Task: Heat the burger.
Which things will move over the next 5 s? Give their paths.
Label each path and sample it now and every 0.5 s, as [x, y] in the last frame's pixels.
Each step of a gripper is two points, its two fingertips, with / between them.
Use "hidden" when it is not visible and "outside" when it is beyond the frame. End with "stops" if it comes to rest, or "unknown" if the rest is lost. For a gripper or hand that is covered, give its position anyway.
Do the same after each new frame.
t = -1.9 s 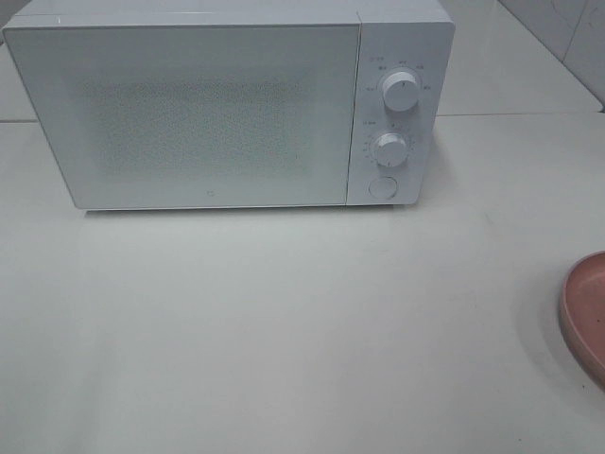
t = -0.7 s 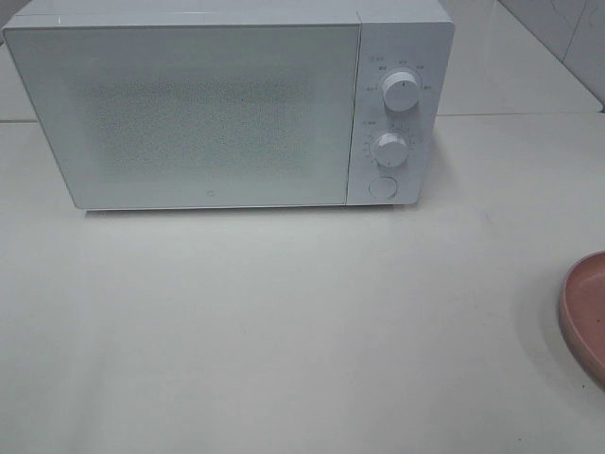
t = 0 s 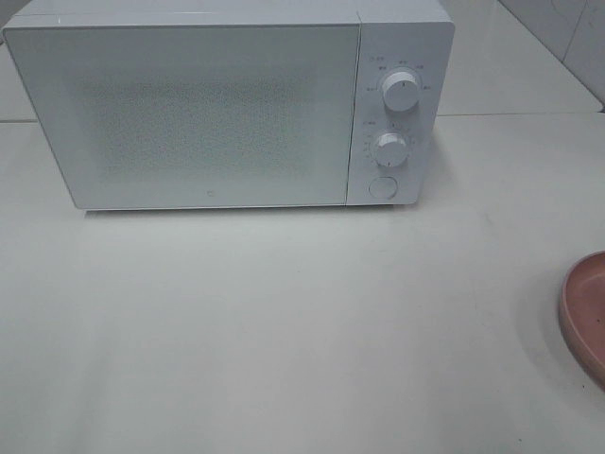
black robot gripper: outside outside outside [579, 117]/[583, 117] [522, 157]/[527, 157] [487, 181]/[492, 181] [452, 204]/[457, 204] [448, 203]/[451, 206] [445, 206]/[446, 210] [424, 201]/[425, 204] [403, 193]/[403, 197]

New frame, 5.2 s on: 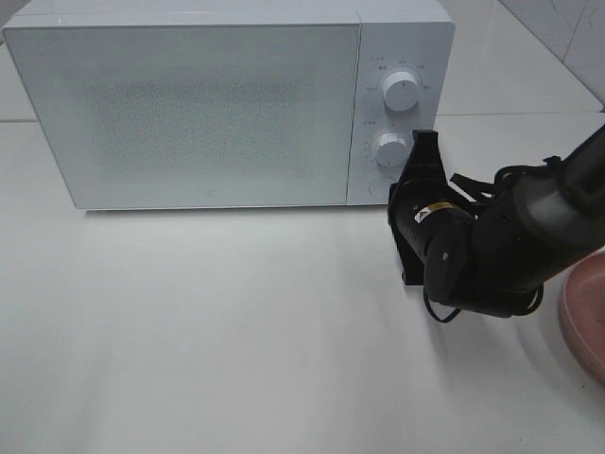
white microwave door: [199, 117] [199, 117] [199, 117] [199, 117] [197, 122] [182, 152] [129, 200] [70, 233] [59, 238] stops
black robot gripper: [400, 191]/[400, 195] [386, 189]/[386, 192] [387, 187]/[387, 191] [384, 185]/[384, 189] [382, 184]/[382, 188] [380, 184]/[380, 188] [381, 184]/[381, 188] [383, 183]/[383, 187] [388, 190]/[389, 193] [399, 199]/[402, 202] [431, 209]/[436, 211]

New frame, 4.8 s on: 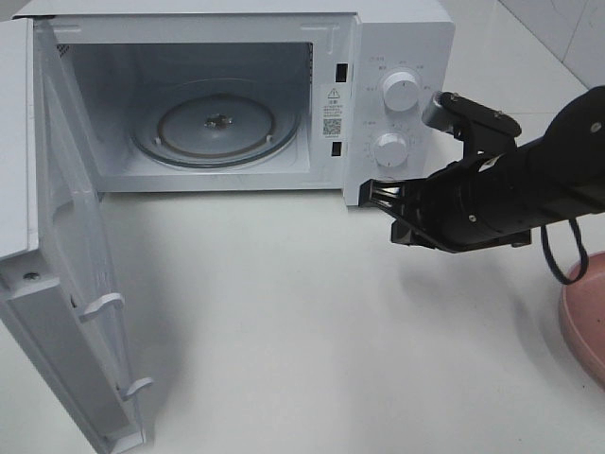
black robot gripper: [408, 207]/[412, 209] [465, 212]/[473, 214] [512, 233]/[550, 226] [546, 264]/[587, 250] [552, 298]/[597, 278] [535, 325]/[595, 297] [540, 339]/[591, 312] [562, 348]/[584, 326] [572, 352]/[585, 333] [586, 354]/[596, 336] [589, 351]/[598, 333]

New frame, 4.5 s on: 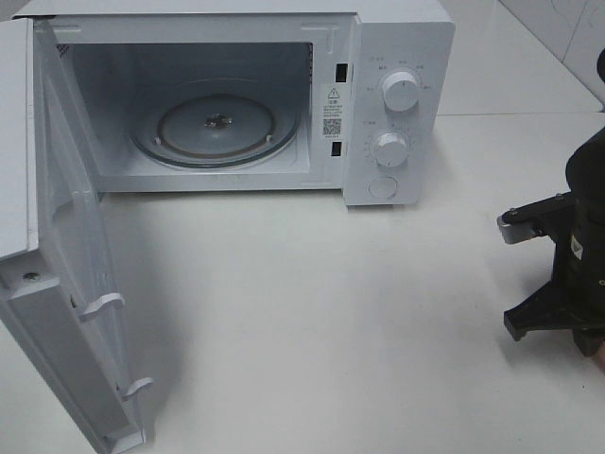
pink plate: [603, 318] hidden hidden hidden [589, 295] [559, 291] [523, 279] [463, 264] [382, 267] [339, 246] [316, 241]
burger: hidden hidden hidden hidden hidden [549, 255] [527, 240] [446, 219] [364, 219] [315, 203] [290, 201]
black robot gripper: [586, 354]/[596, 336] [589, 351]/[598, 333] [592, 348]/[600, 330] [594, 353]/[602, 332] [590, 353]/[597, 324] [581, 320]/[584, 292] [556, 284]/[560, 257] [493, 260]/[495, 235] [425, 259]/[425, 235] [393, 233]/[389, 209] [379, 219]/[372, 197]

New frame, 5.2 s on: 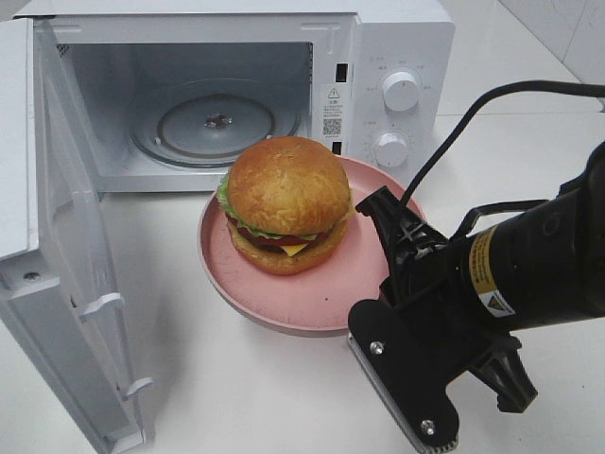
pink plate: [313, 243] [314, 247] [315, 251] [317, 243] [279, 215] [253, 192] [233, 164] [221, 148] [217, 137] [207, 125] [200, 111]
burger: [286, 205] [288, 209] [289, 212] [292, 204] [262, 177] [240, 154] [222, 129] [213, 112] [210, 100] [201, 88] [193, 79]
black robot gripper: [378, 218]/[371, 196] [381, 217]/[374, 195] [384, 217]/[377, 195] [384, 210]/[378, 188] [337, 180]/[332, 159] [302, 155]/[297, 136] [278, 128]/[272, 111] [262, 113]/[256, 96] [252, 104]/[248, 88] [238, 94]/[234, 79] [228, 84]/[224, 69]

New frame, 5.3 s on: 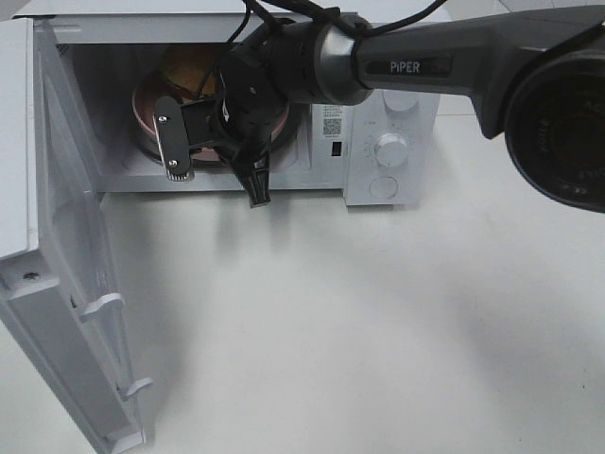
burger: [200, 79] [199, 94] stops
black robot gripper: [232, 85]/[228, 70] [233, 102]/[230, 86] [233, 129]/[230, 74] [231, 152]/[232, 66] [246, 181]/[252, 65] [274, 216]/[284, 68] [314, 240]/[372, 80] [381, 262]/[444, 123] [454, 297]/[525, 156] outside outside

